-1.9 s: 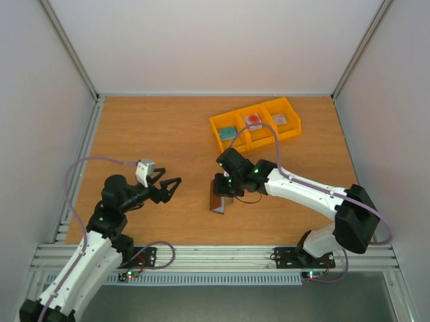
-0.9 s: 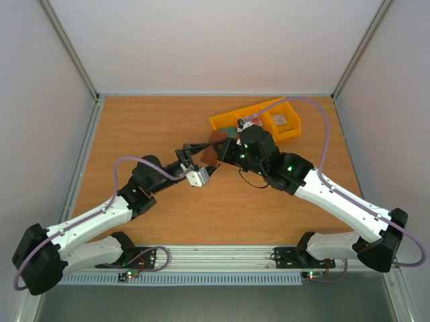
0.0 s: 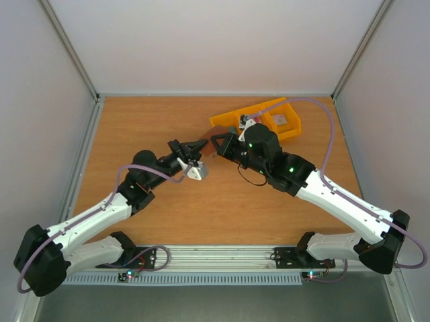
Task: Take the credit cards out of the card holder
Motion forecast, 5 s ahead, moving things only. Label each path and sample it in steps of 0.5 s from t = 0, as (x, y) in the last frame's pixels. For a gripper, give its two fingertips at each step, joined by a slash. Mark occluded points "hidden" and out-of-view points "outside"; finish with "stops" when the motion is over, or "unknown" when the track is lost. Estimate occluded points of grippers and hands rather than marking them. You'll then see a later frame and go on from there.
brown card holder: (213, 142) (186, 140) (172, 150) (167, 153) (169, 156) (172, 159) (174, 159) (179, 157) (197, 160) (215, 165) (213, 164)
white card with red circles: hidden (192, 150) (181, 162) (177, 166) (179, 167) (181, 170) (183, 170) (189, 167) (207, 168) (225, 174) (221, 173)
robot's left gripper: (206, 140)/(206, 140) (178, 134)/(178, 134) (155, 148)/(155, 148) (162, 147)/(162, 147) (163, 149)/(163, 149) (166, 153)/(166, 153) (167, 152)/(167, 152) (169, 152)/(169, 152) (165, 153)/(176, 173) (181, 155)/(192, 185) (194, 151)/(202, 181)
robot's right gripper: (210, 140)/(211, 140) (210, 149)/(225, 131) (187, 171)/(193, 147) (187, 170)/(191, 151) (189, 168)/(191, 153) (196, 177)/(197, 166) (191, 173)/(191, 168) (185, 166)/(185, 164) (210, 159)/(211, 157) (222, 169)/(223, 168) (216, 167)/(218, 166)

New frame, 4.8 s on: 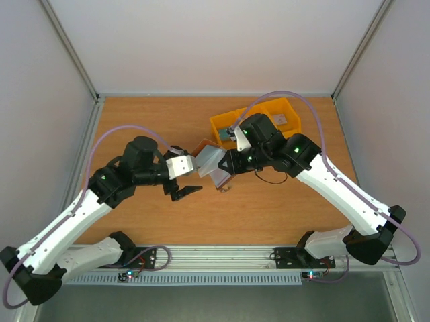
brown card holder: (213, 164) (213, 165) (215, 169) (203, 169) (190, 161) (185, 162) (187, 161) (189, 160) (191, 161) (192, 162) (194, 163)
white card with red circles: (222, 173) (220, 174) (220, 176) (213, 172) (198, 161) (194, 163) (197, 161) (200, 159) (201, 160) (202, 162) (204, 164)
robot's left gripper: (192, 157)/(200, 187) (198, 150)/(204, 174) (205, 166)/(205, 166) (198, 171)/(198, 171) (184, 165)/(184, 165) (182, 167)/(182, 167) (183, 165)/(184, 165) (185, 165)/(185, 166) (183, 160)/(192, 171) (188, 164)/(188, 165) (188, 166)/(189, 167)
robot's right gripper: (218, 167)/(220, 166) (215, 167)/(216, 166) (214, 169)/(216, 167) (215, 180)/(222, 167) (203, 170)/(209, 157) (201, 164)/(202, 159) (196, 161)/(198, 157) (193, 161)/(194, 160) (198, 160)/(199, 159) (197, 165)/(199, 162) (206, 165)/(207, 164)

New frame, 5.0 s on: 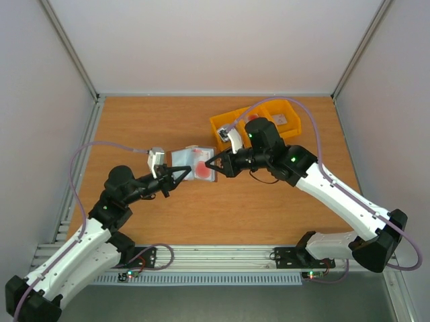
brown card holder: (192, 164) (233, 148) (203, 155) (197, 161) (191, 167) (187, 171) stops
white card with red circles: (204, 164) hidden hidden hidden hidden (198, 172) stops
robot's left gripper: (189, 166)/(189, 167) (177, 162)/(184, 167) (190, 168)/(193, 172) (188, 167)/(191, 170) (188, 170)/(191, 174) (189, 174)/(189, 178) (189, 172)/(189, 178) (188, 173)/(188, 173) (189, 177)/(189, 177) (190, 176)/(190, 179) (189, 172)/(189, 179)
robot's right gripper: (206, 166)/(206, 165) (238, 149)/(239, 148) (212, 156)/(213, 155) (197, 164)/(198, 163) (200, 172)/(200, 170) (201, 176)/(201, 174) (200, 174)/(200, 172) (200, 174)/(200, 171) (205, 176)/(205, 173) (204, 175)/(204, 173) (202, 173)/(202, 170)

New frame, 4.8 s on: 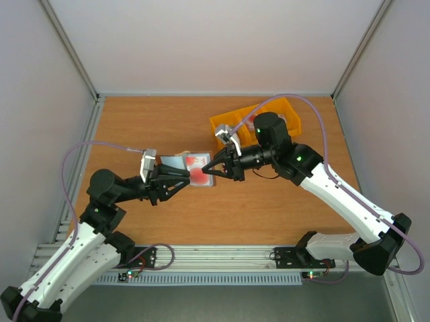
robot's left gripper: (189, 172)/(189, 178) (186, 170)/(185, 179) (184, 167)/(185, 176) (189, 170)/(190, 179) (190, 170)/(190, 179) (191, 169)/(191, 176) (190, 171)/(190, 171) (191, 166)/(191, 171) (191, 167)/(191, 167) (186, 171)/(186, 171) (187, 173)/(187, 173)

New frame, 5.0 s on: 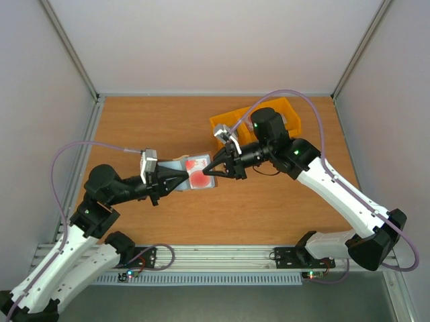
brown card holder: (187, 172) (190, 173) (193, 174) (195, 176) (193, 170) (190, 164) (191, 167) (191, 172) (196, 179) (203, 179) (211, 173)
white card with red circles: (198, 173) (200, 173) (201, 174) (202, 175) (200, 170) (198, 164) (199, 167) (200, 172) (201, 179) (202, 181) (200, 176)
robot's left gripper: (187, 174)/(187, 174) (189, 173)/(189, 173) (189, 174)/(189, 174) (188, 177)/(188, 177) (189, 169)/(190, 176) (189, 165)/(190, 168) (189, 169)/(189, 169) (189, 171)/(189, 171) (191, 179)/(191, 179) (193, 183)/(193, 183) (193, 174)/(194, 178)
robot's right gripper: (204, 174)/(203, 172) (205, 176)/(204, 171) (206, 174)/(205, 171) (207, 174)/(206, 171) (204, 168)/(204, 166) (201, 165)/(201, 163) (203, 167)/(203, 165) (205, 175)/(204, 170) (209, 184)/(208, 181) (212, 182)/(211, 180) (210, 177)/(210, 175)

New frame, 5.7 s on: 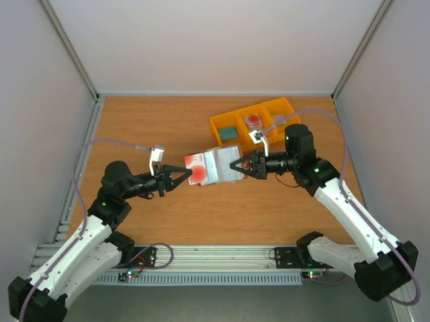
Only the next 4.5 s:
brown card holder: (220, 166) (217, 197) (222, 199) (226, 188) (226, 189) (226, 189) (226, 189) hidden hidden (226, 189)
white card with red circles: (196, 169) (192, 166) (192, 164) (192, 162) (192, 160) (187, 164) (192, 168) (193, 186) (192, 209) (191, 180)
robot's left gripper: (190, 170)/(190, 170) (185, 167)/(185, 167) (186, 165)/(186, 165) (187, 164)/(187, 164) (186, 162)/(186, 162) (181, 165)/(181, 165) (183, 169)/(183, 169) (180, 181)/(182, 202) (186, 205)/(185, 213) (187, 191)/(187, 191)
robot's right gripper: (230, 168)/(230, 166) (227, 204)/(227, 204) (231, 200)/(233, 200) (238, 186)/(244, 187) (243, 173)/(253, 169) (198, 187)/(198, 164) (194, 182)/(194, 182) (207, 210)/(207, 210) (204, 217)/(204, 217) (209, 202)/(204, 180)

